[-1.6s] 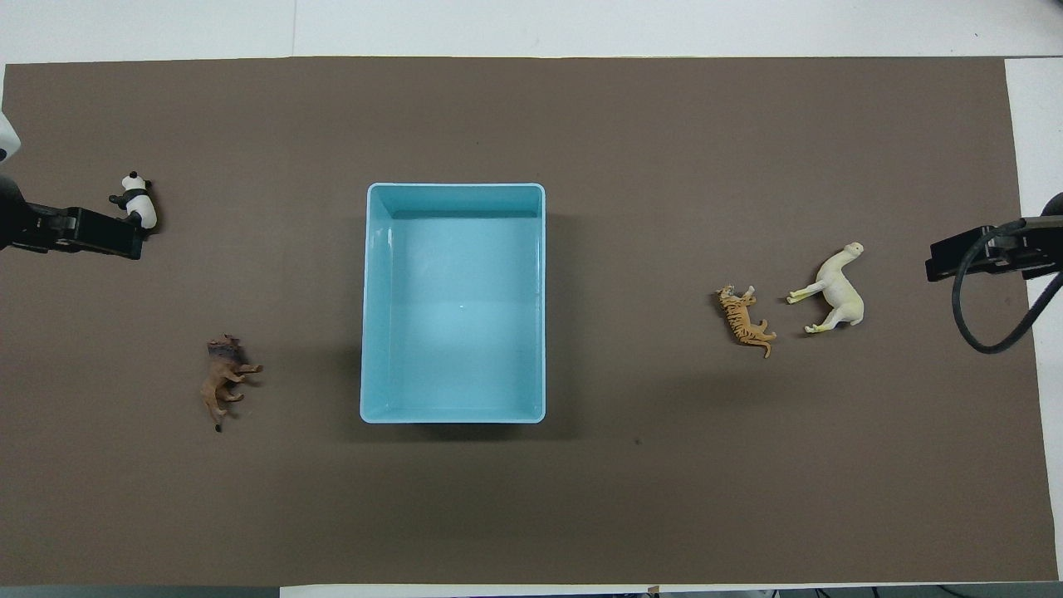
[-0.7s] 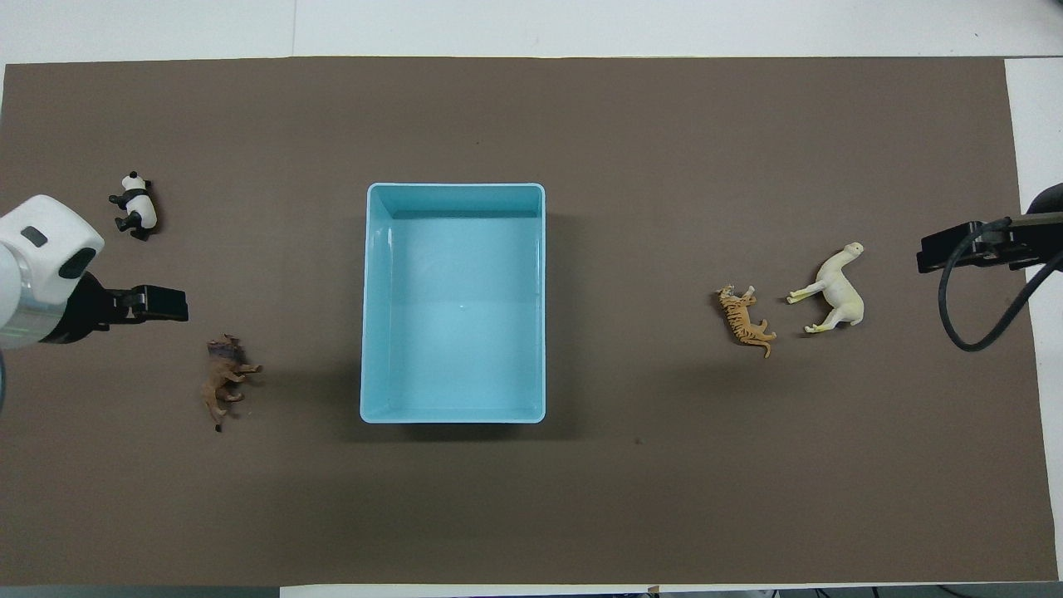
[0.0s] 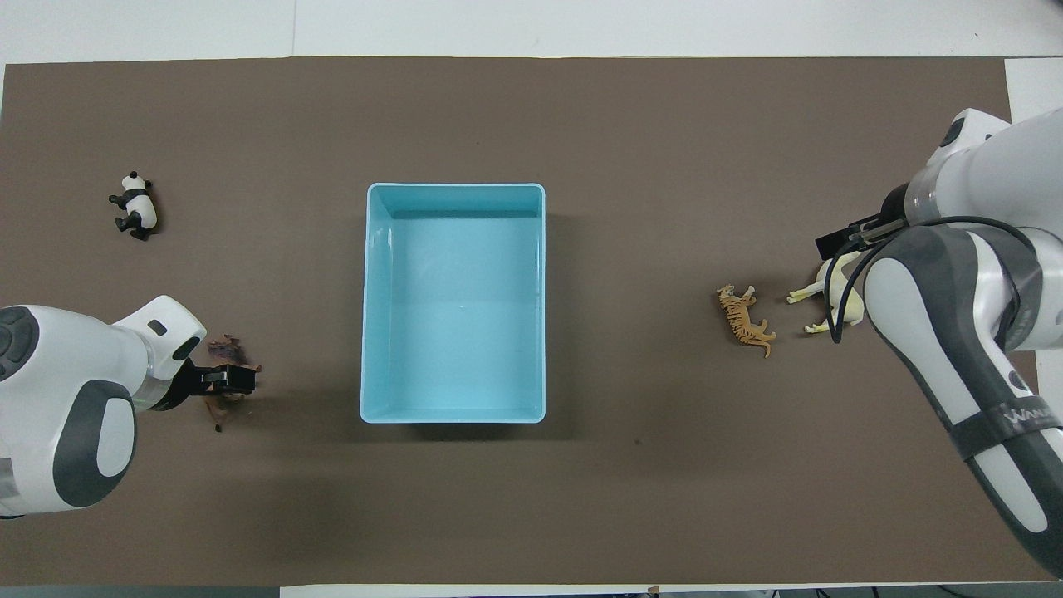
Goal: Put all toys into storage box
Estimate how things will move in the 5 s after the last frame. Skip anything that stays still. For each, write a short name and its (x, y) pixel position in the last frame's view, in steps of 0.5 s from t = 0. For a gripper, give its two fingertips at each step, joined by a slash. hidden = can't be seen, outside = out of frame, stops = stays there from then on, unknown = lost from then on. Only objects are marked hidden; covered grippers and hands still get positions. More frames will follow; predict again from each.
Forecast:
brown toy lion: (228, 375) (228, 375) (229, 375) (238, 353) (299, 299) (447, 277) (470, 280) (473, 279) hidden hidden (473, 279)
cream toy horse: (834, 291) (834, 291) (834, 291) (834, 290) (834, 280) (822, 246) (670, 244) (502, 285) (460, 288) (462, 292) (452, 316)
robot's left gripper: (245, 384)/(183, 391) (257, 380)/(198, 384) (259, 374)/(205, 378) (249, 365)/(213, 368) (319, 268)/(282, 286) (459, 248)/(416, 276) (389, 236)/(332, 271) (166, 231)/(99, 248) (128, 202)/(63, 215) (141, 197)/(82, 210) (159, 209)/(104, 221)
robot's right gripper: (888, 225)/(824, 248) (871, 254)/(815, 279) (875, 270)/(821, 295) (864, 283)/(810, 302) (846, 286)/(821, 293) (835, 249)/(808, 254) (707, 215)/(676, 214) (522, 283)/(490, 283) (478, 273)/(448, 273) (531, 250)/(467, 256) (692, 187)/(627, 207)

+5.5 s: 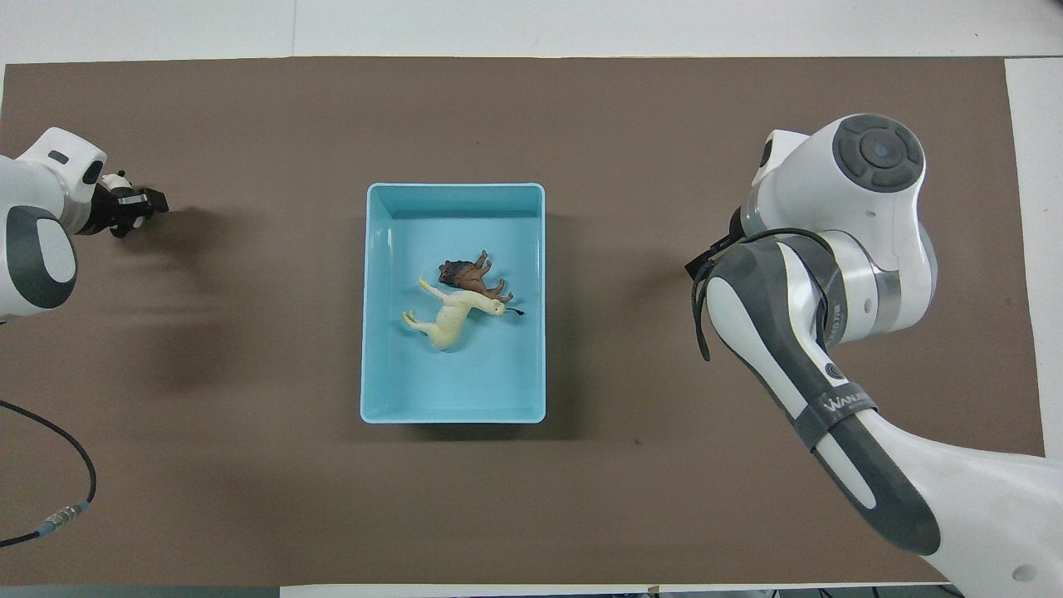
black and white toy panda: (123, 201) (203, 169) hidden (423, 277) stops
brown toy lion: (473, 279) (473, 279) (473, 279) (488, 280) (493, 281) (493, 281) (493, 281) (493, 281) (505, 277) stops
cream toy horse: (452, 316) (452, 316) (452, 316) (445, 327) (443, 331) stops
orange toy tiger: hidden (744, 319) (744, 319) (744, 318) (742, 315) (659, 288) (542, 252) (483, 251) (469, 266) stops
robot's left gripper: (147, 211)/(130, 215) (224, 174)/(213, 181) (456, 247)/(444, 257) (461, 260)/(414, 296) (354, 242)/(288, 286) (184, 265)/(102, 291) (144, 286)/(59, 301) (147, 299)/(62, 310) (154, 283)/(69, 292) stops
robot's right gripper: (752, 237)/(700, 269) (772, 274)/(723, 304) (769, 289)/(721, 319) (768, 297)/(722, 324) (748, 307)/(722, 321) (731, 276)/(712, 282) (553, 251)/(528, 249) (482, 258)/(458, 254) (482, 270)/(436, 263) (571, 231)/(502, 221) (753, 207)/(678, 211)

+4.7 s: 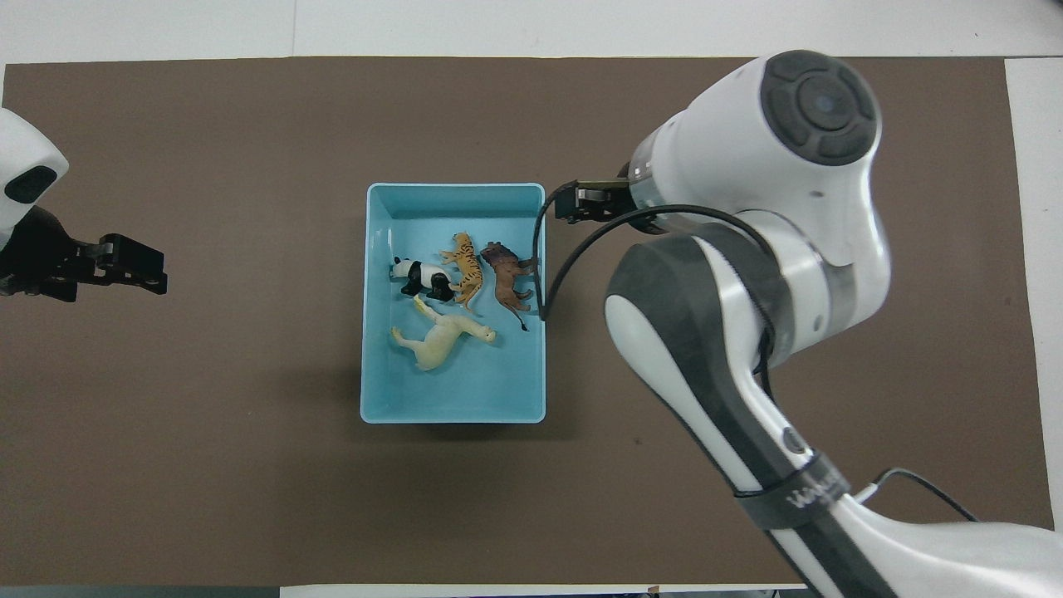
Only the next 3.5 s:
robot's right gripper: (646, 217)/(573, 214) (853, 204)/(776, 213) (928, 251)/(849, 257) (916, 271)/(840, 277) (961, 253)/(883, 262) (966, 247)/(887, 257) (968, 248)/(889, 258) (1000, 250)/(921, 255)

